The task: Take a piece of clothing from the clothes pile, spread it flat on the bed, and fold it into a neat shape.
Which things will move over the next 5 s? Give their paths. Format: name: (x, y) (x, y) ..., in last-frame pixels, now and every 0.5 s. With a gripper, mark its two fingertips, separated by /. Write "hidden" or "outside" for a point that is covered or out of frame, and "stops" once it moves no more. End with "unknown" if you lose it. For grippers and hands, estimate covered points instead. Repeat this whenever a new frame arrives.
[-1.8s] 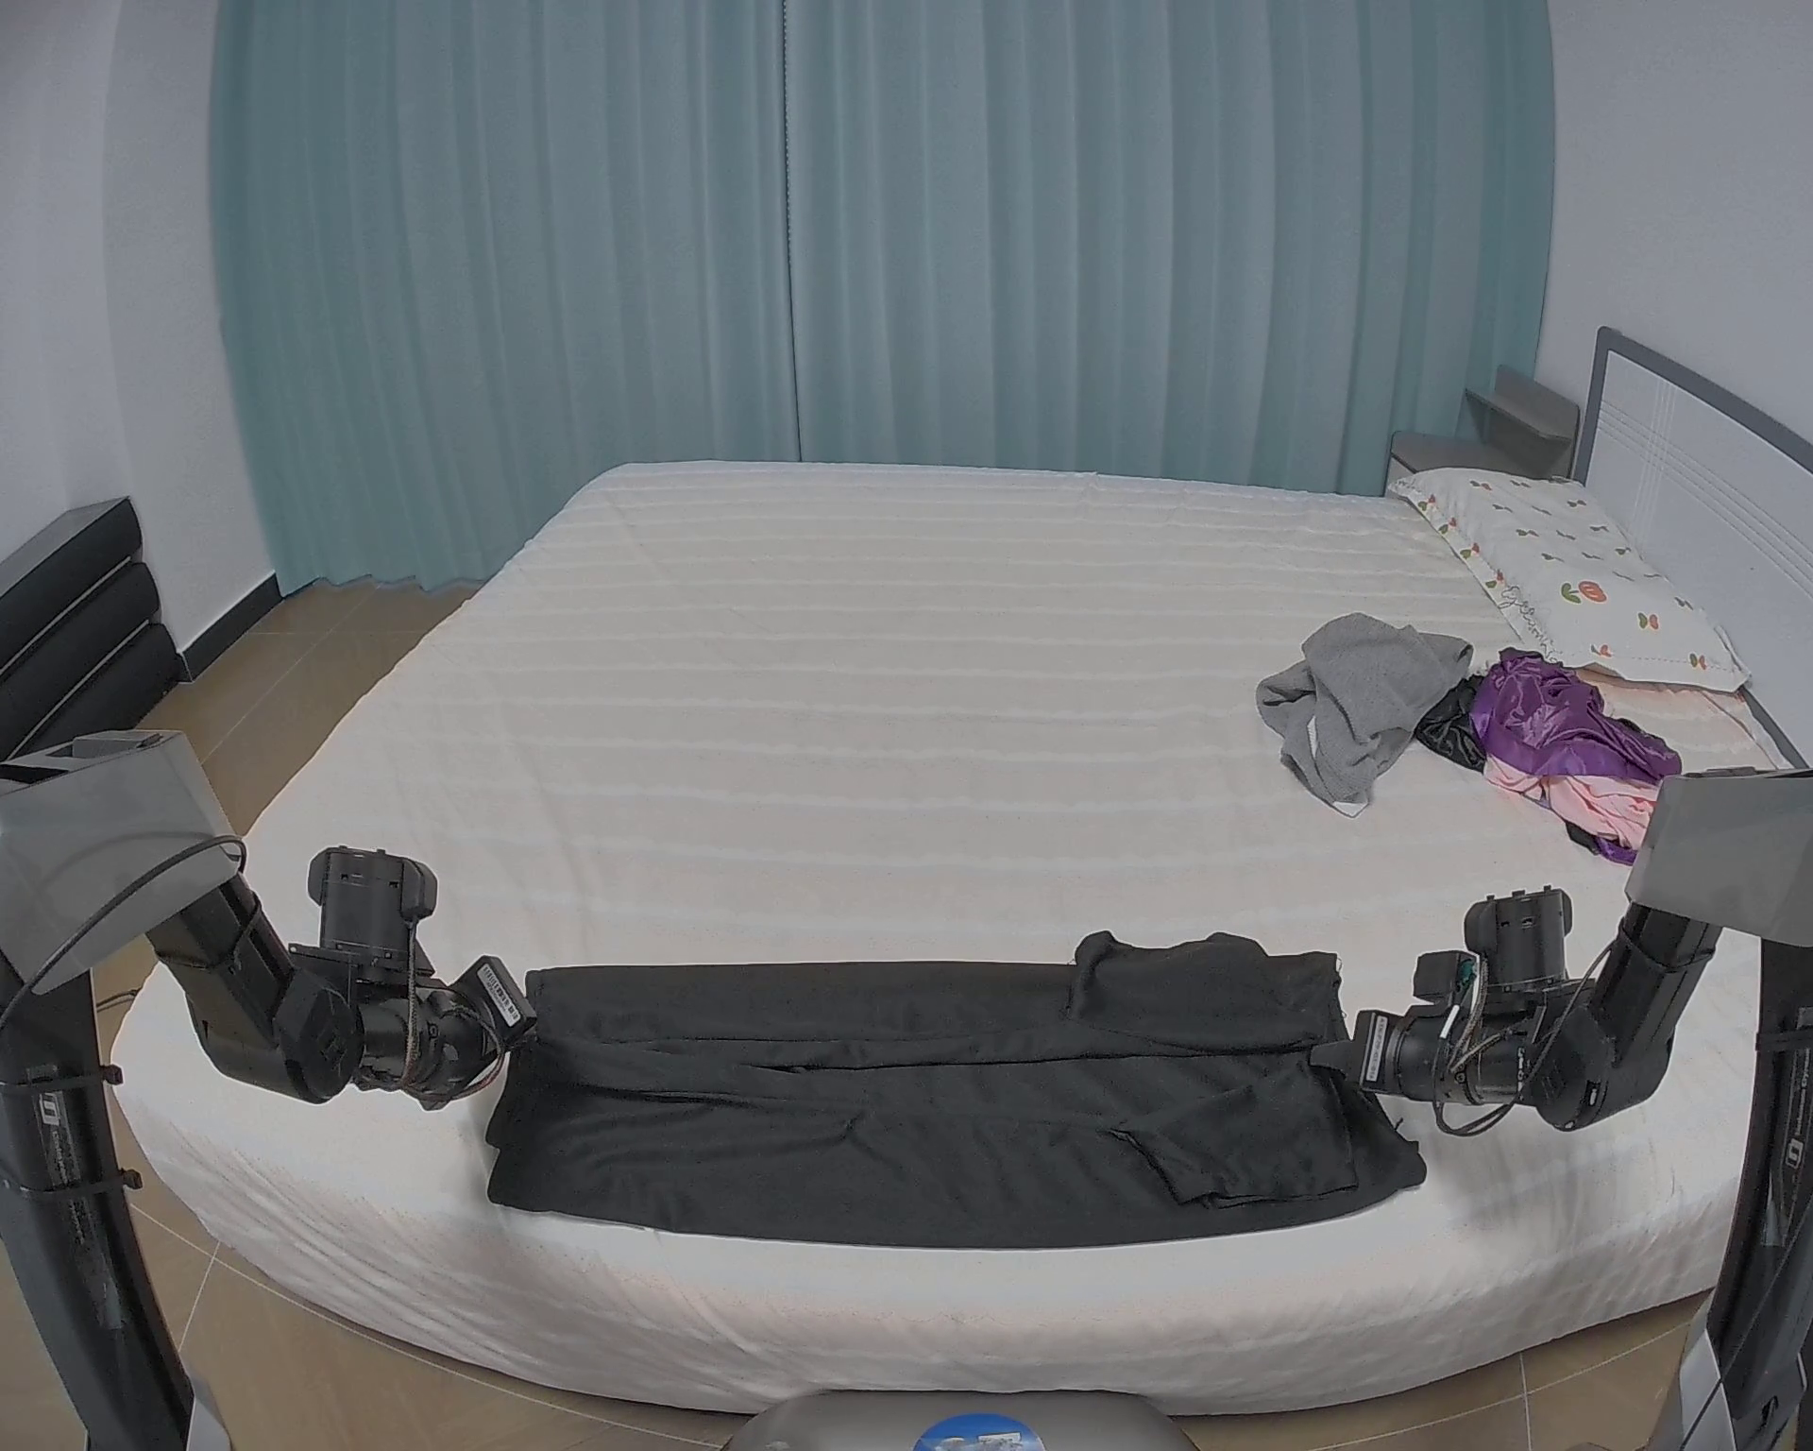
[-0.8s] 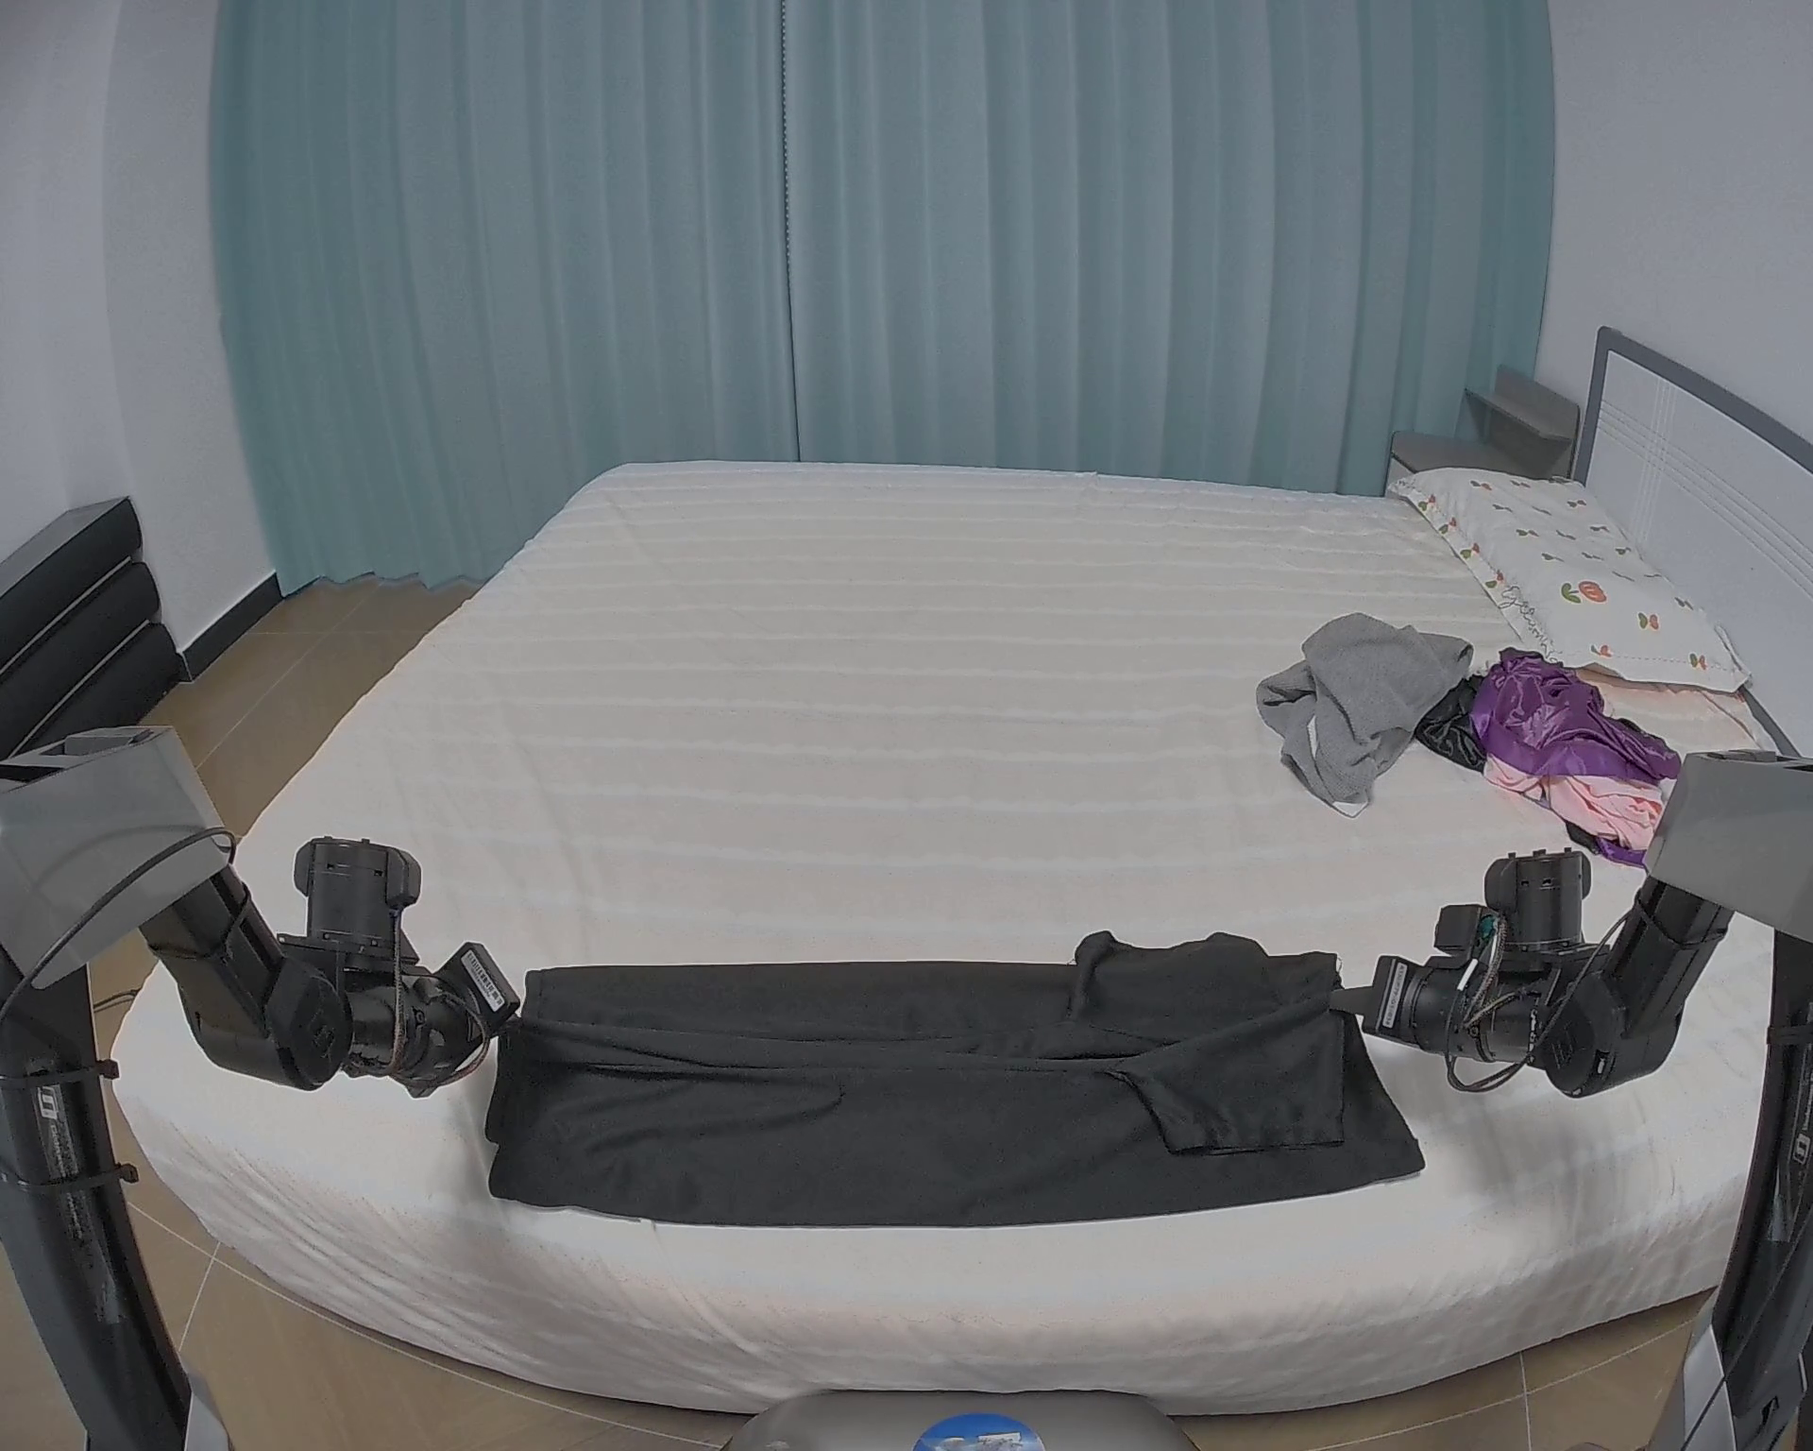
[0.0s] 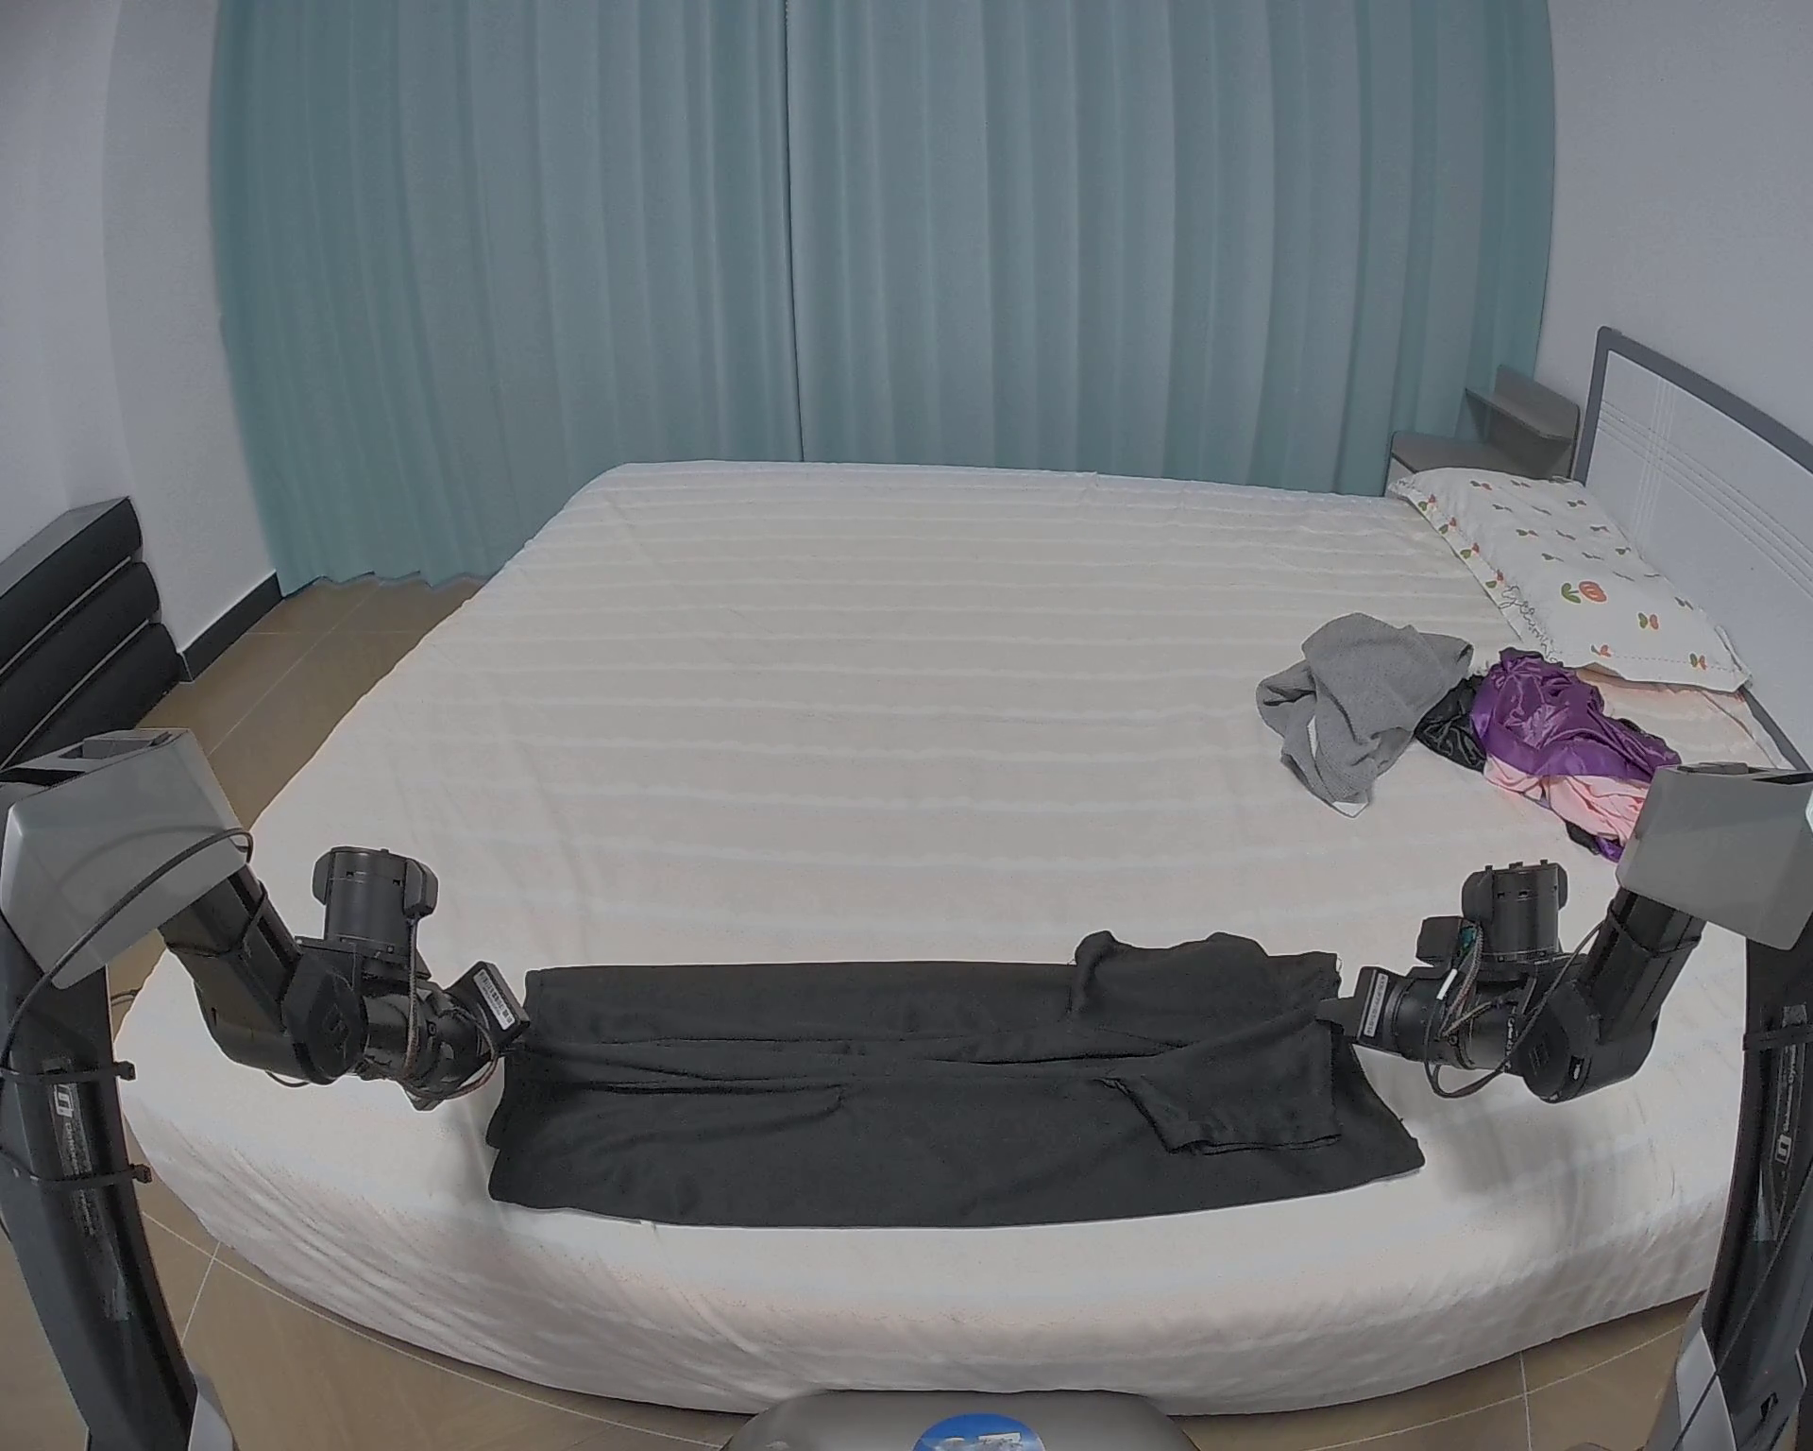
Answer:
robot's left gripper: (513, 1046)/(518, 1042) (515, 1059)/(521, 1055) (466, 1076)/(554, 1011) (495, 1025)/(577, 956) (545, 1009)/(550, 1006) (531, 1005)/(550, 990) (503, 980)/(584, 913) (553, 950)/(564, 942) (548, 945)/(552, 941) (547, 960)/(552, 956) (548, 966)/(552, 962)
robot's right gripper: (1323, 1011)/(1328, 1012) (1304, 1029)/(1309, 1030) (1281, 975)/(1357, 1018) (1287, 947)/(1351, 1015) (1290, 959)/(1354, 1027) (1290, 960)/(1354, 1028) (1289, 961)/(1352, 1028) (1285, 949)/(1349, 1016) (1283, 928)/(1354, 990) (1319, 937)/(1323, 940) (1314, 937)/(1331, 949)

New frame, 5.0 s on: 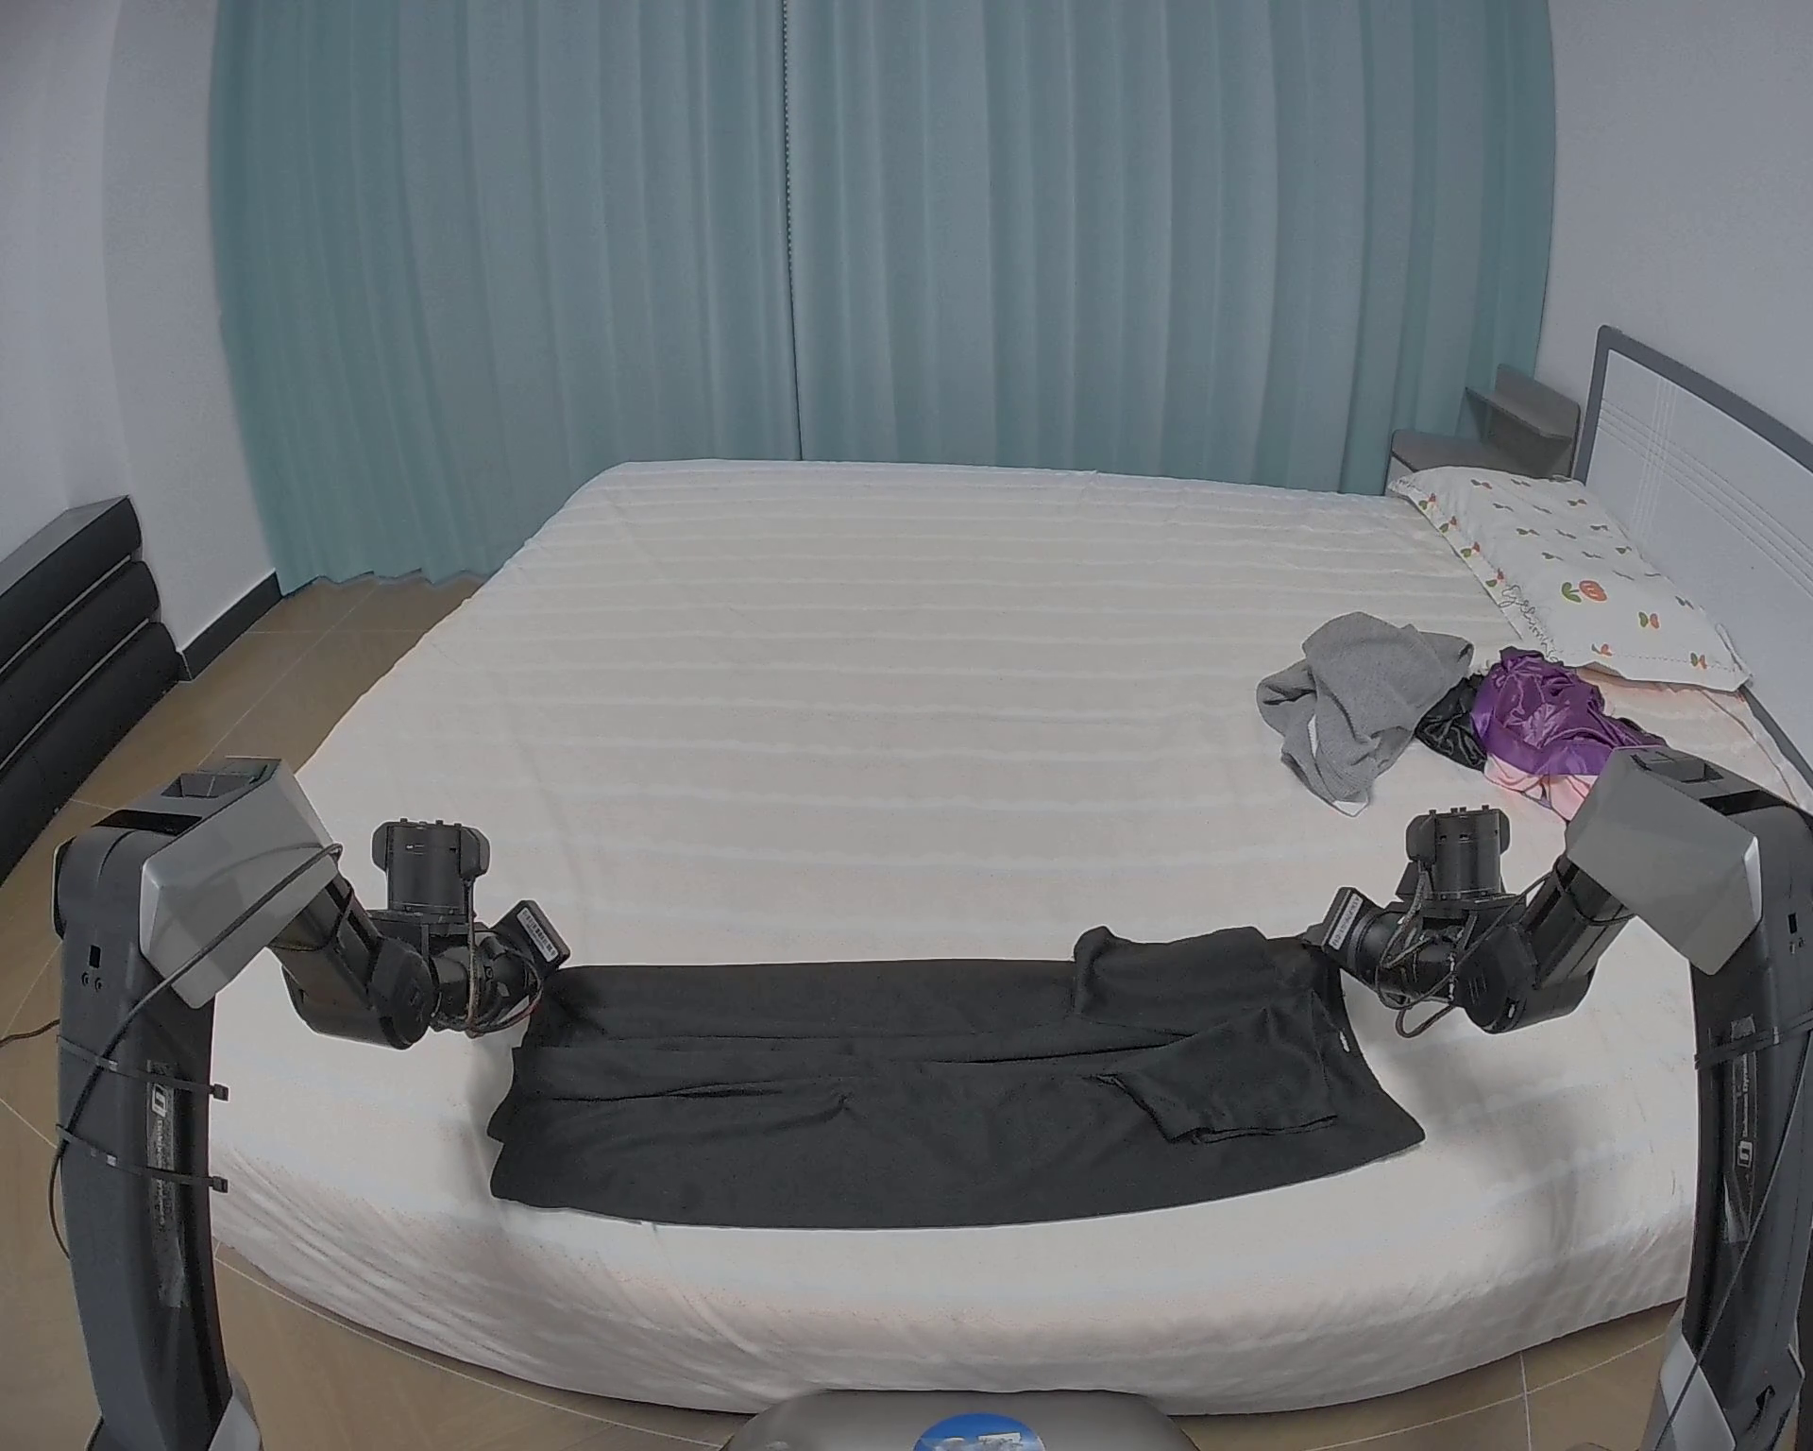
robot's right gripper: (1314, 937)/(1331, 949) (1247, 875)/(1323, 931) (1197, 905)/(1276, 956) (1240, 940)/(1245, 943) (1235, 979)/(1246, 982) (1197, 907)/(1281, 949) (1177, 917)/(1260, 961) (1247, 936)/(1251, 939) (1236, 942)/(1269, 959) (1265, 889)/(1339, 958) (1353, 898)/(1403, 993)

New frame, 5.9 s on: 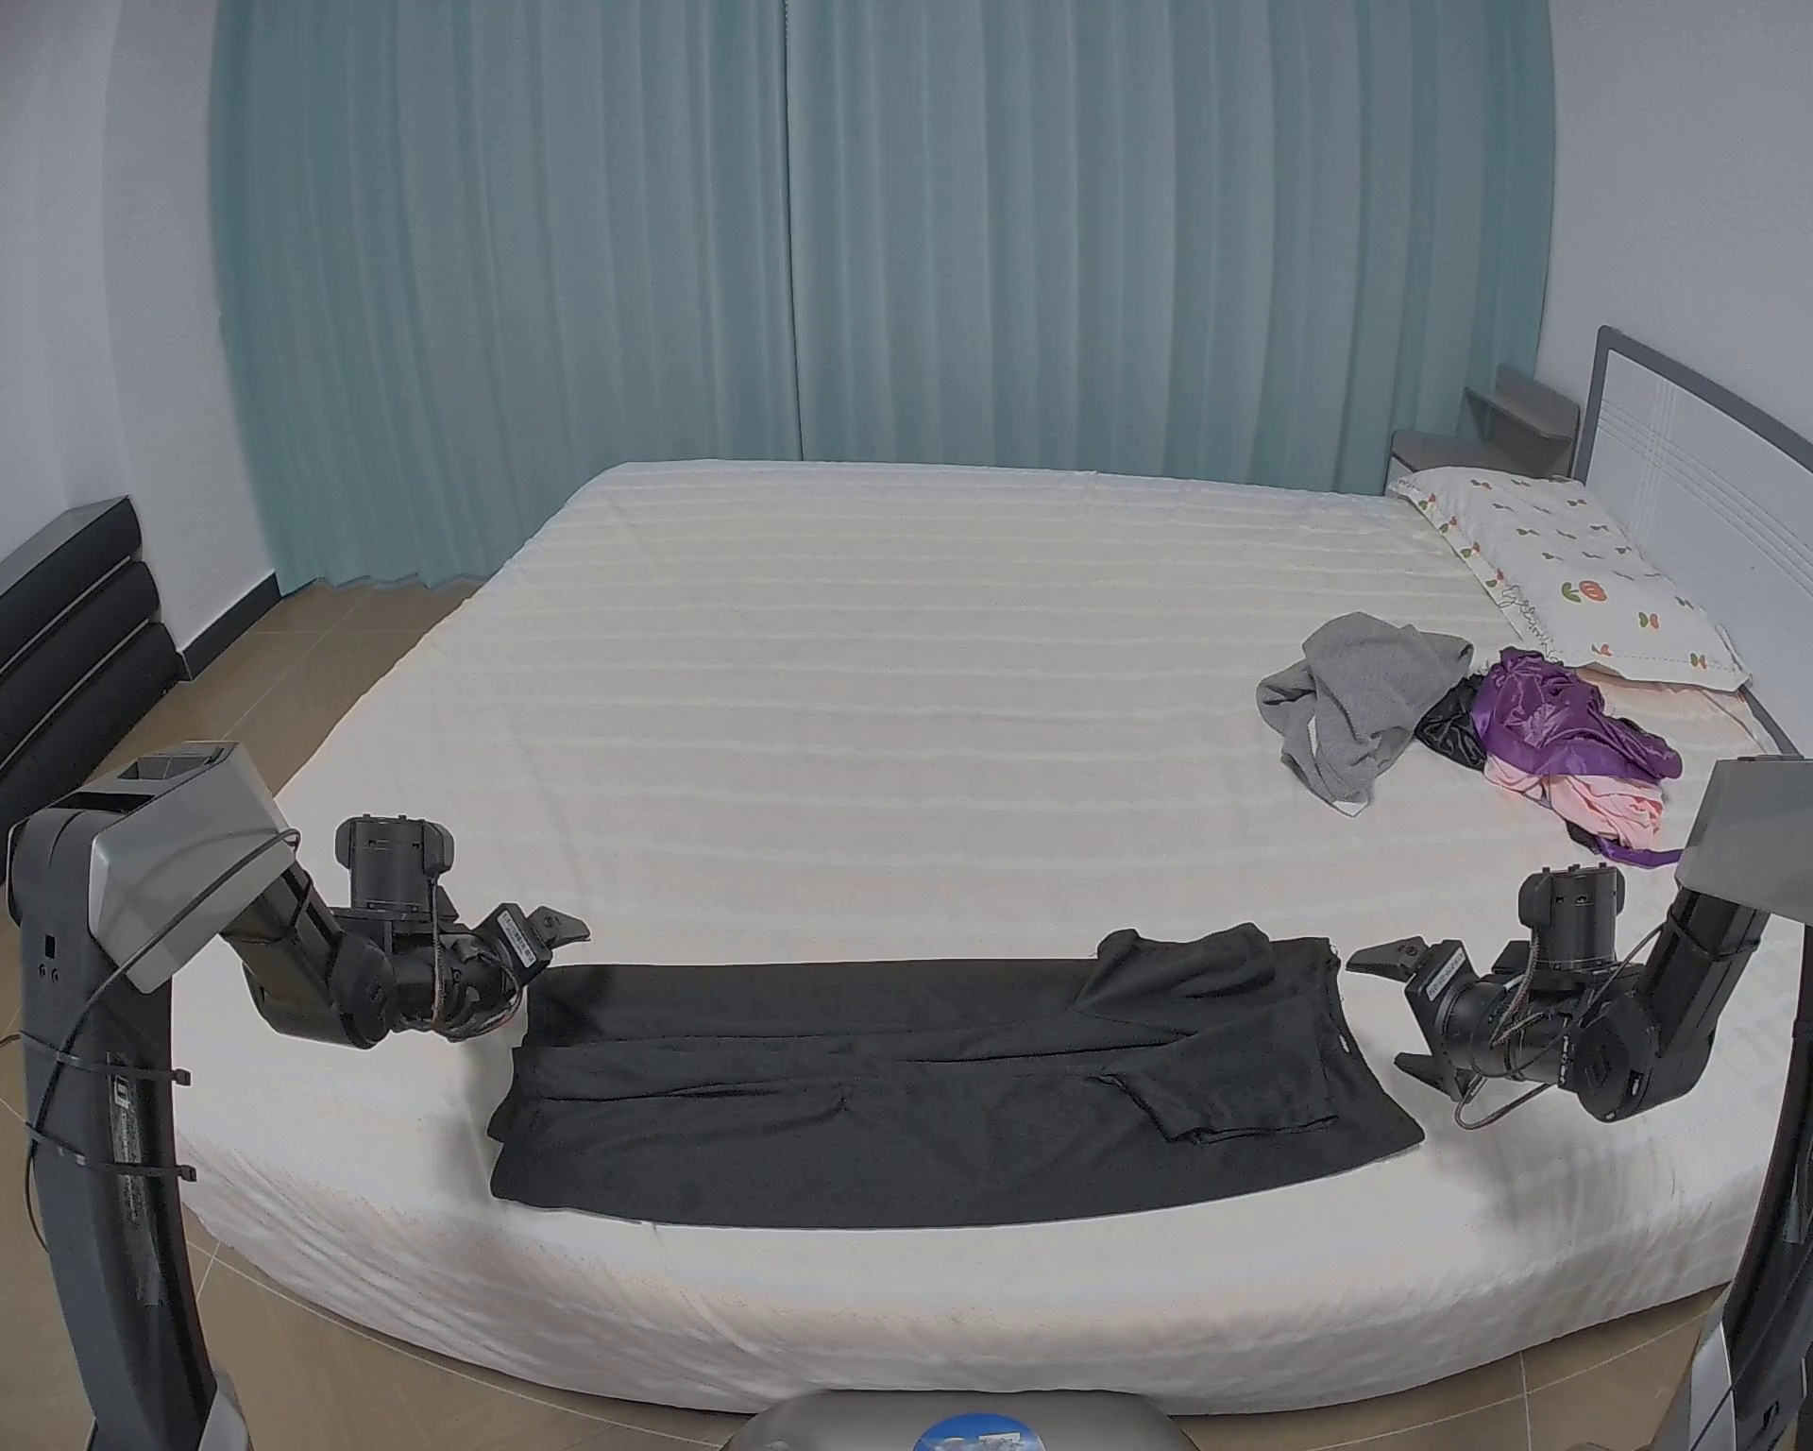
robot's left gripper: (509, 1002)/(585, 935) (541, 979)/(551, 972) (539, 938)/(543, 934) (537, 950)/(552, 937) (507, 970)/(574, 894) (544, 977)/(618, 900) (539, 1026)/(624, 965) (507, 1009)/(598, 950) (587, 984)/(671, 913) (638, 1025)/(725, 958) (623, 1067)/(718, 1006)

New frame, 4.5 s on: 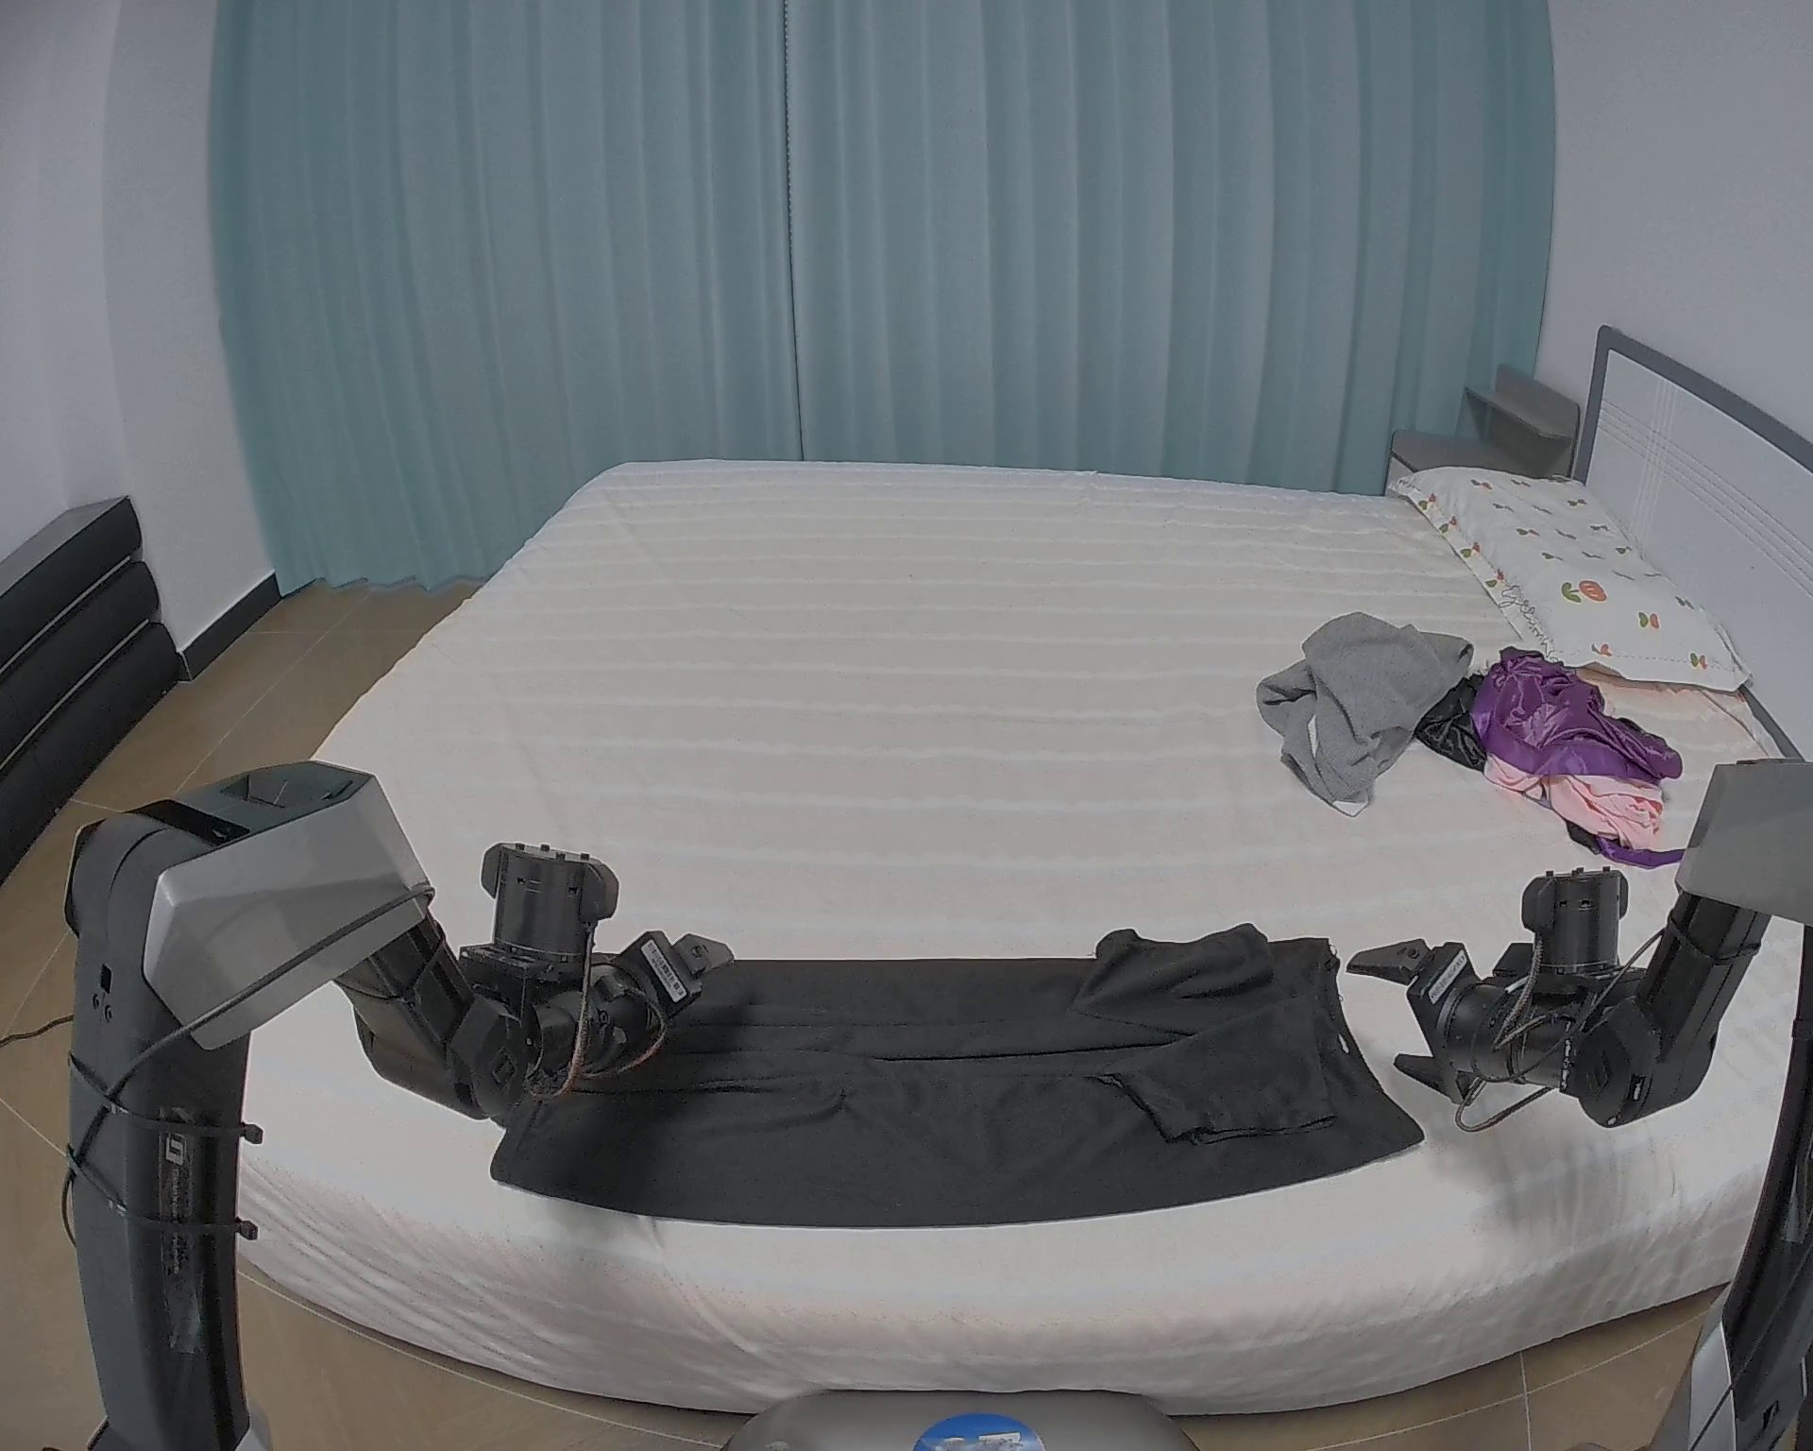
robot's left gripper: (638, 1025)/(725, 958) (623, 1067)/(718, 1006) (595, 1050)/(690, 988) (638, 1007)/(725, 931) (681, 1016)/(768, 939) (707, 1041)/(798, 969) (705, 1081)/(807, 1022) (597, 1024)/(695, 967) (502, 1042)/(599, 1004) (526, 1063)/(623, 1033) (575, 1057)/(589, 1053)

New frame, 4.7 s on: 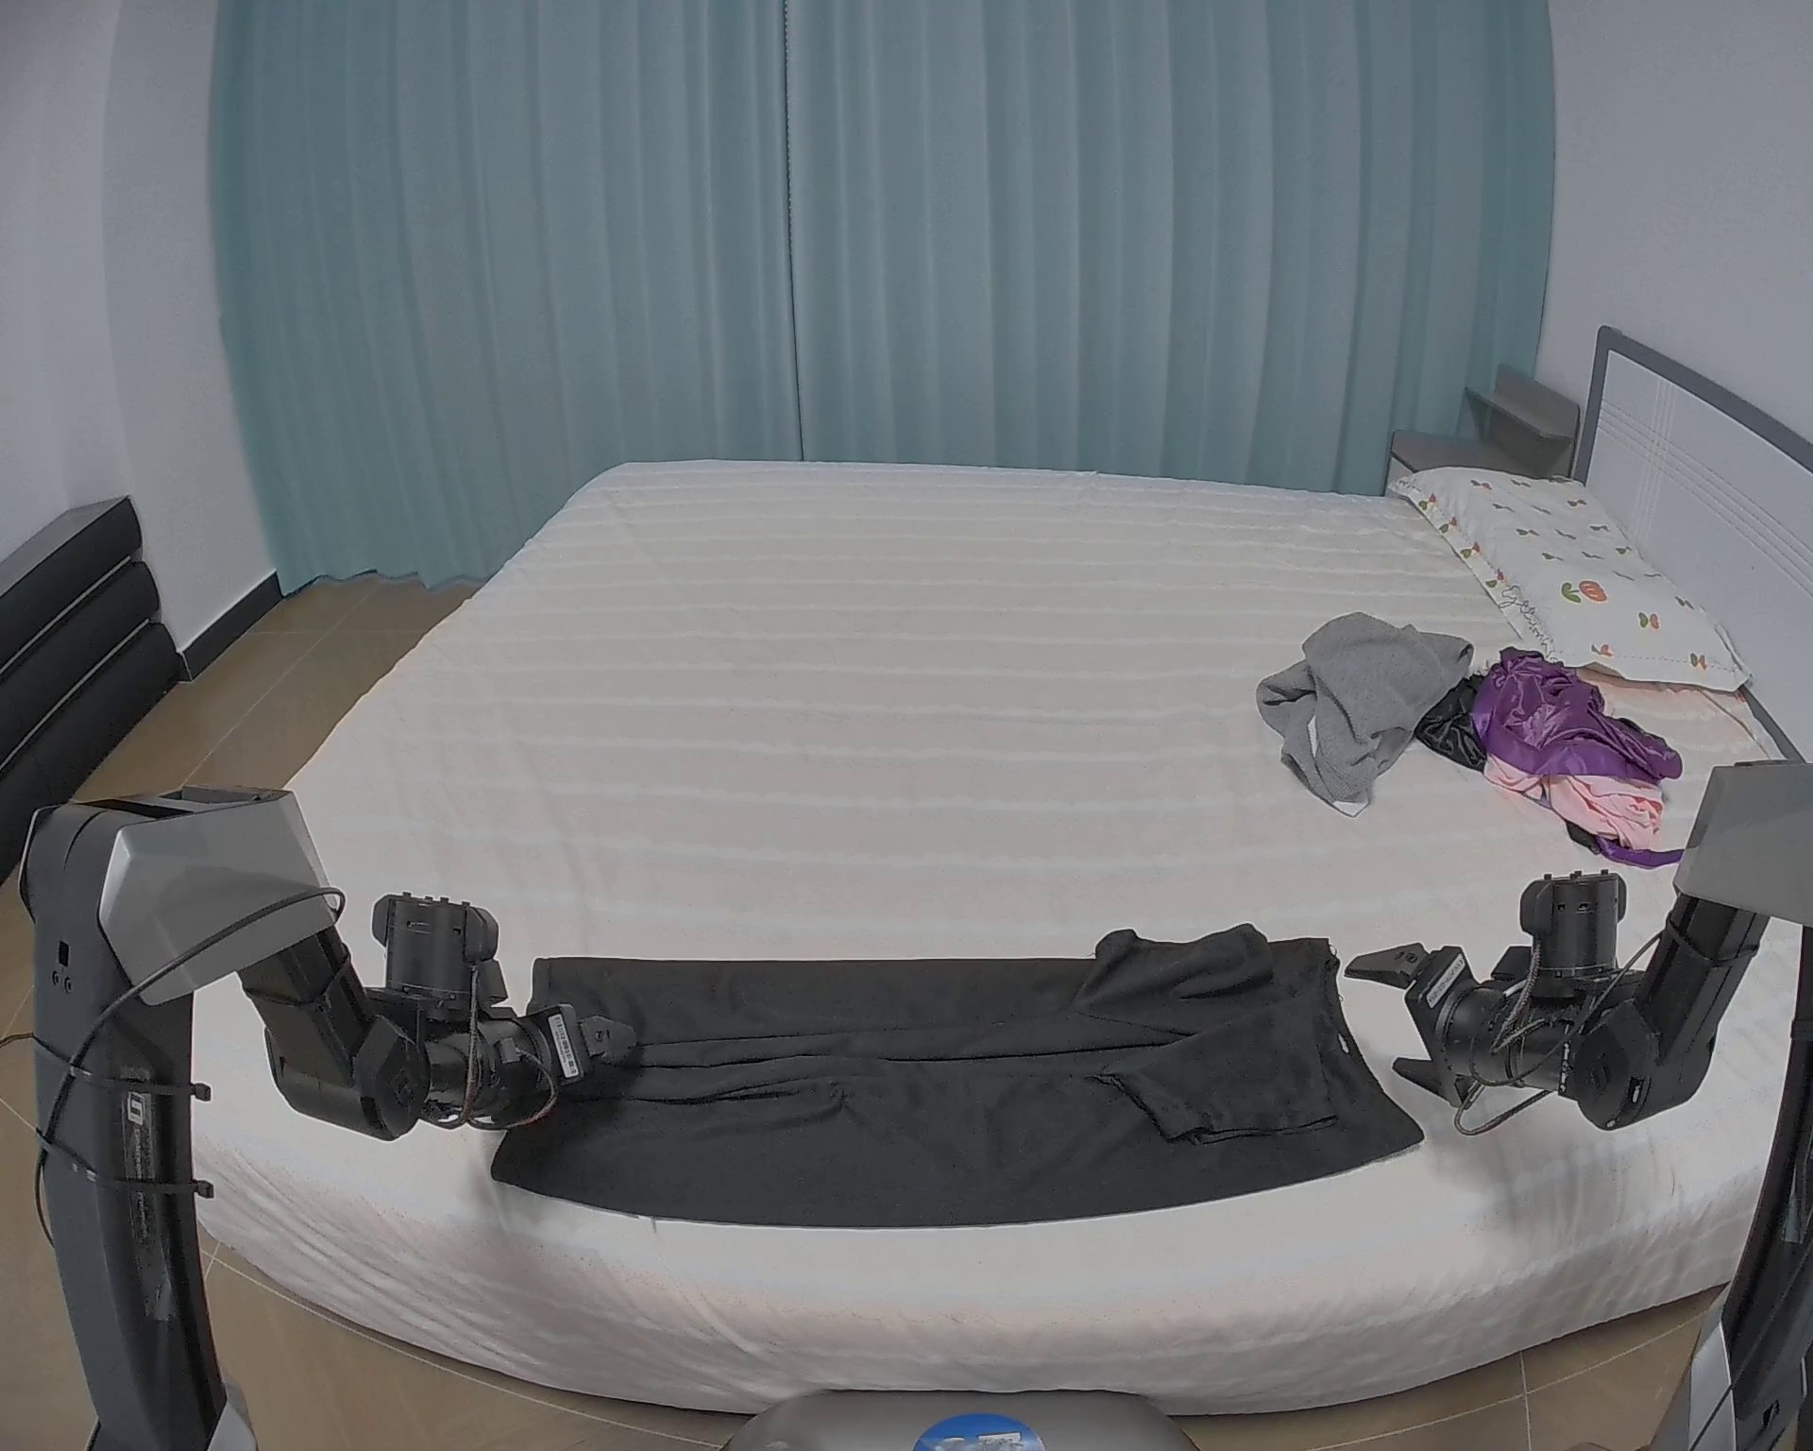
black shirt: (949, 1083) (946, 1083) (943, 1077) (943, 1047) (941, 1030) (913, 1029) (857, 1029) (790, 1031) (724, 1038) (707, 1047) (728, 1047)
robot's left gripper: (534, 1070)/(631, 1041) (573, 1054)/(582, 1051) (557, 1026)/(566, 1023) (560, 1016)/(569, 1012) (583, 974)/(591, 969) (610, 959)/(619, 953) (660, 934)/(670, 929) (765, 910)/(776, 905) (808, 933)/(820, 929) (779, 959)/(895, 906) (726, 914)/(834, 839)

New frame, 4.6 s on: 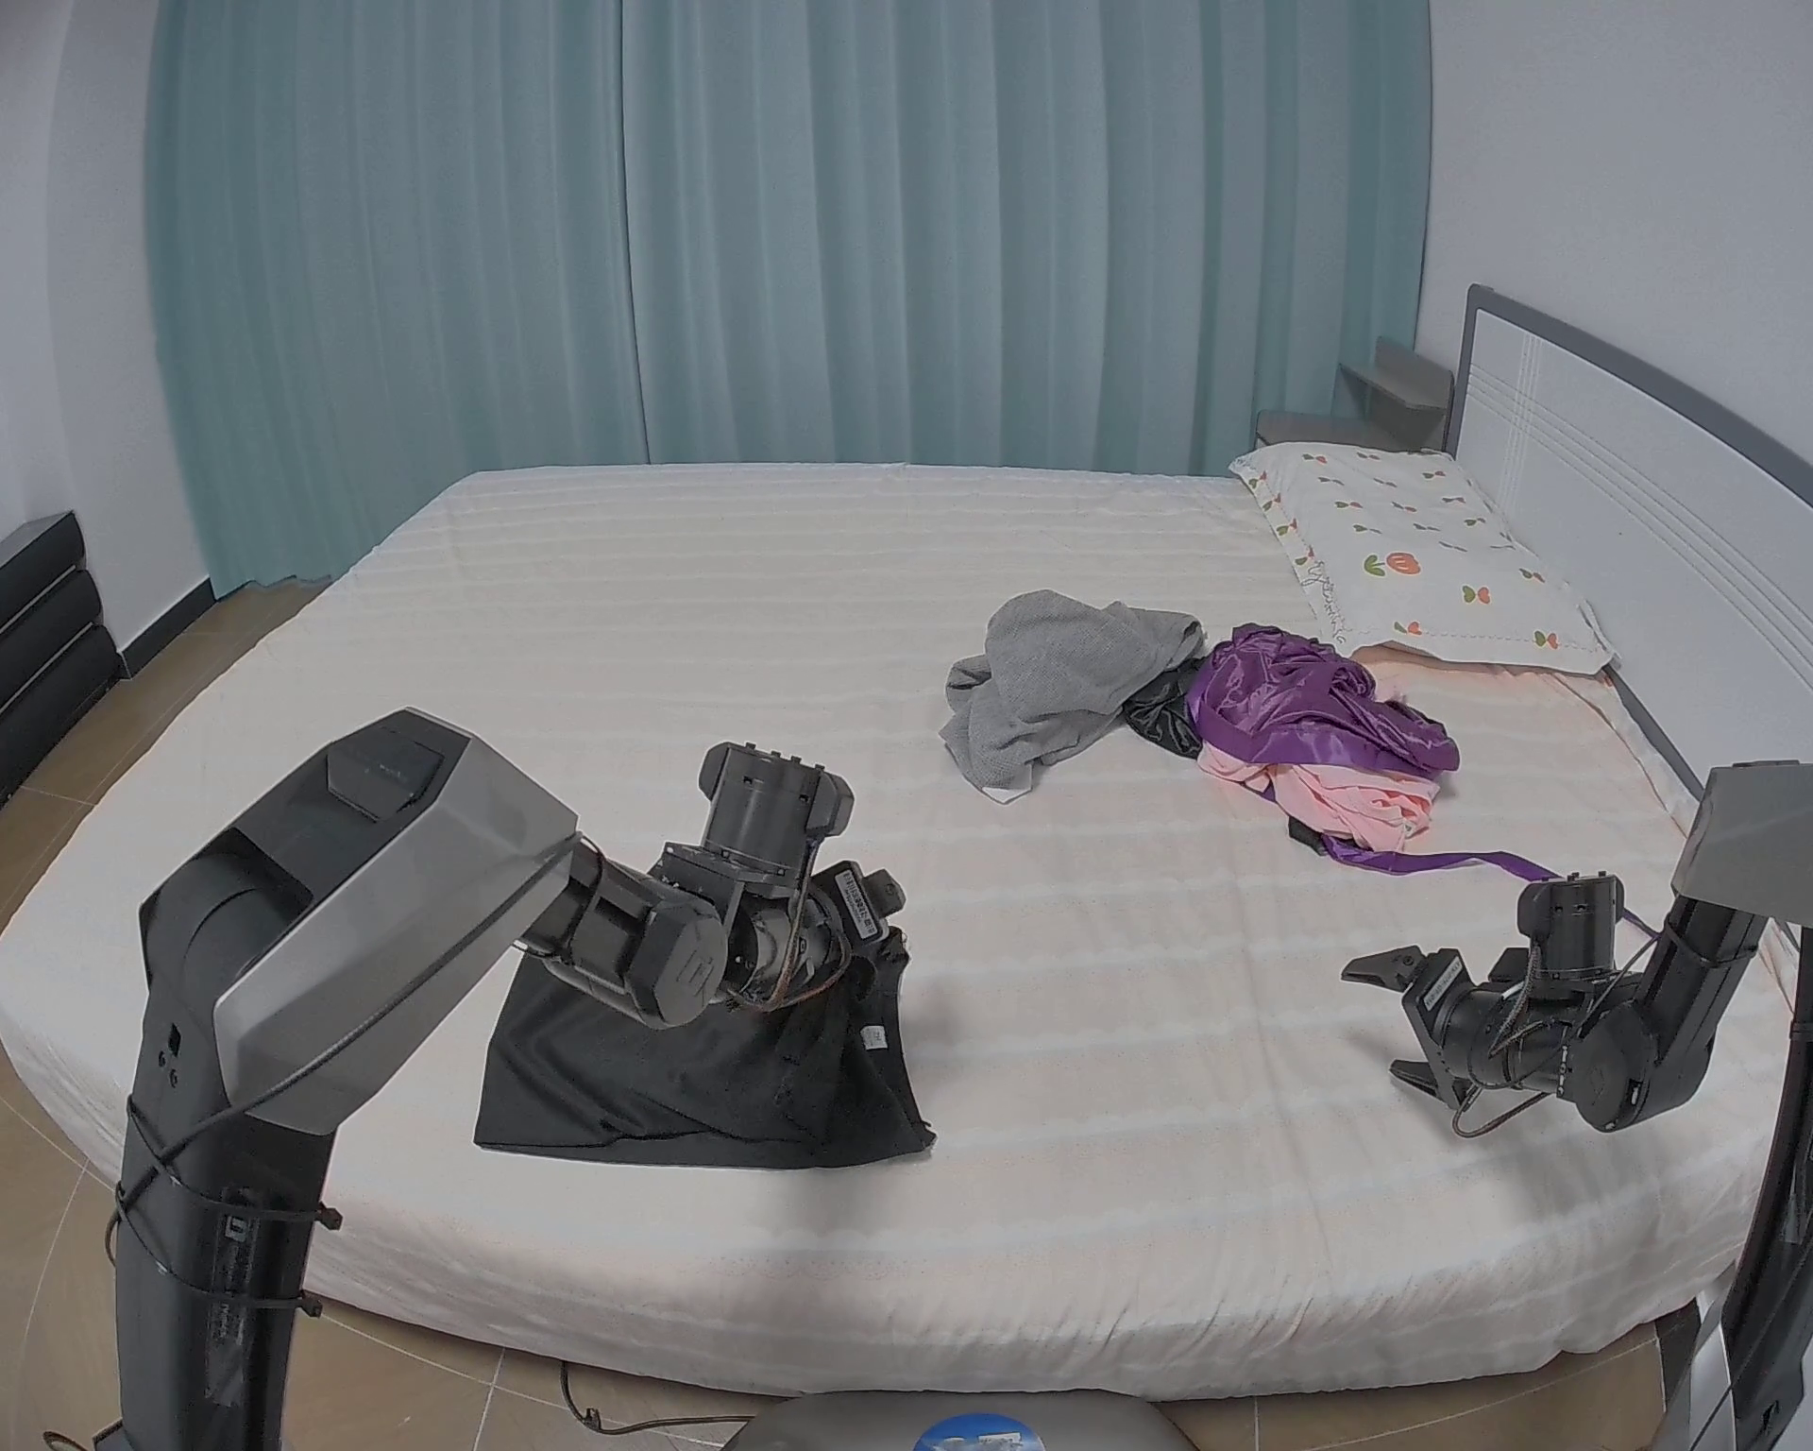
black shirt: (705, 1049) (734, 1047) (762, 1045) (811, 1043) (944, 1045) (1024, 1054) (1042, 1060) (1042, 1060) (1042, 1060) (1045, 1077) (1047, 1099)
robot's left gripper: (771, 953)/(888, 899) (706, 916)/(810, 836) (622, 989)/(699, 887) (584, 1037)/(636, 925) (577, 1038)/(626, 926) (580, 1037)/(628, 927) (581, 1039)/(629, 929) stops
robot's right gripper: (1349, 974)/(1396, 1066) (1350, 970)/(1396, 1061) (1334, 972)/(1381, 1061) (1170, 1009)/(1251, 1078) (1084, 1044)/(1194, 1072) (1119, 1064)/(1239, 1071) (1156, 1078)/(1276, 1071) (1204, 1089)/(1323, 1074) (1265, 1068)/(1382, 1056) (1113, 1013)/(1222, 1041) (1026, 1017)/(1135, 1044)

